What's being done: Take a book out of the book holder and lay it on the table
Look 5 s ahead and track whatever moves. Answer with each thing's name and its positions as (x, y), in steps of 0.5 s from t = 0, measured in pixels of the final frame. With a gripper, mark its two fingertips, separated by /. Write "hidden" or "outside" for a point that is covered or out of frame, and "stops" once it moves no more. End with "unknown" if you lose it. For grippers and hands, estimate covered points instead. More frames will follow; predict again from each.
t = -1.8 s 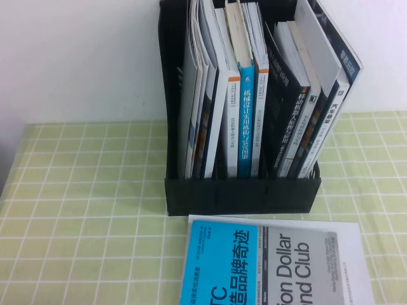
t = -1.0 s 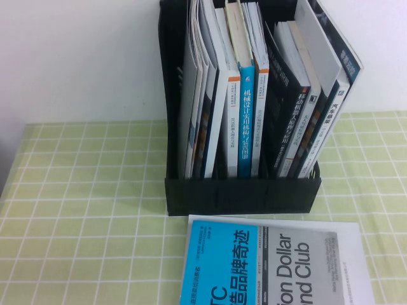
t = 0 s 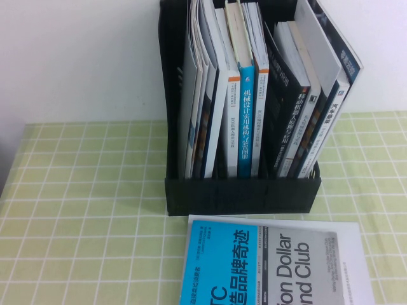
white and blue catalogue: (212, 86) (212, 86) (212, 86) (212, 86) (212, 86) (212, 86) (212, 86) (212, 86) (212, 86) (201, 85) (188, 83)
bundle of thin brochures: (196, 89) (196, 89) (196, 89) (196, 89) (196, 89) (196, 89) (196, 89) (196, 89) (196, 89) (186, 88) (173, 87)
robot's left gripper: outside outside (45, 176)/(45, 176) (97, 162)/(97, 162) (164, 104)/(164, 104) (207, 125)/(207, 125) (168, 109)/(168, 109) (163, 105)/(163, 105) (200, 114)/(200, 114) (238, 100)/(238, 101) (226, 89)/(226, 89)
robot's right gripper: outside outside outside (396, 174)/(396, 174) (348, 147)/(350, 146) (269, 89)/(275, 85) (198, 99)/(213, 90) (180, 95)/(195, 87) (204, 22)/(223, 15) outside (263, 33)/(284, 22)

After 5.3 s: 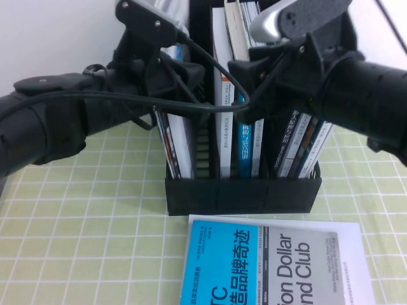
white and blue catalogue: (180, 83) (179, 83) (188, 83) (202, 84) (201, 83) (198, 83) (197, 82) (193, 81) (198, 83) (254, 48) (269, 103)
bundle of thin brochures: (165, 86) (164, 86) (168, 86) (175, 86) (175, 86) (173, 86) (171, 86) (166, 86) (167, 86) (167, 86) (172, 86)
robot's left gripper: (201, 69)/(201, 69) (198, 65)/(198, 65) (171, 15)/(171, 15) (172, 20)/(172, 20) (174, 20)/(174, 20) (189, 23)/(189, 23) (183, 22)/(183, 22) (171, 22)/(171, 22) (153, 16)/(153, 16) (159, 30)/(159, 30) (134, 28)/(134, 28)
robot's right gripper: (229, 69)/(247, 58) (215, 86)/(232, 75) (204, 95)/(220, 84) (201, 131)/(215, 122) (199, 111)/(214, 103) (189, 117)/(203, 110) (182, 101)/(196, 96) (191, 93)/(199, 91) (203, 56)/(212, 54) outside (227, 84)/(230, 72)

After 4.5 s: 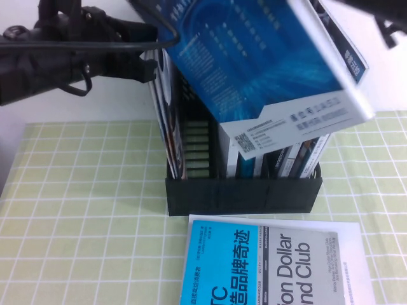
white and blue catalogue: (254, 48) (269, 103) (284, 158) (299, 213) (298, 189) (256, 248) (265, 262) (268, 268) (270, 273) stops
bundle of thin brochures: (167, 86) (172, 86) (178, 87) (183, 88) (183, 88) (184, 88) (185, 88) stops
robot's left gripper: (159, 30)/(159, 30) (134, 28)/(134, 28) (85, 96)/(85, 96) (94, 196)/(94, 196) (100, 197)/(100, 197) (96, 180)/(96, 180) (102, 199)/(102, 199) (111, 215)/(111, 215) (67, 294)/(67, 294) (34, 274)/(34, 274) (25, 266)/(25, 266)
robot's right gripper: outside (227, 84)/(230, 72) (297, 116)/(298, 103) (314, 170)/(313, 157) (312, 139)/(316, 126) (233, 273)/(235, 261) outside/(234, 293) outside/(206, 279) (325, 250)/(325, 250) outside outside

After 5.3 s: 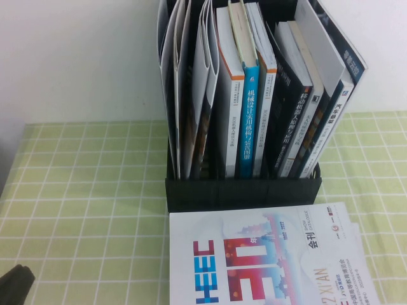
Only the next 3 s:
bundle of thin brochures: (189, 88) (201, 91) stops
robot's left gripper: (26, 274)/(26, 274) outside outside stops

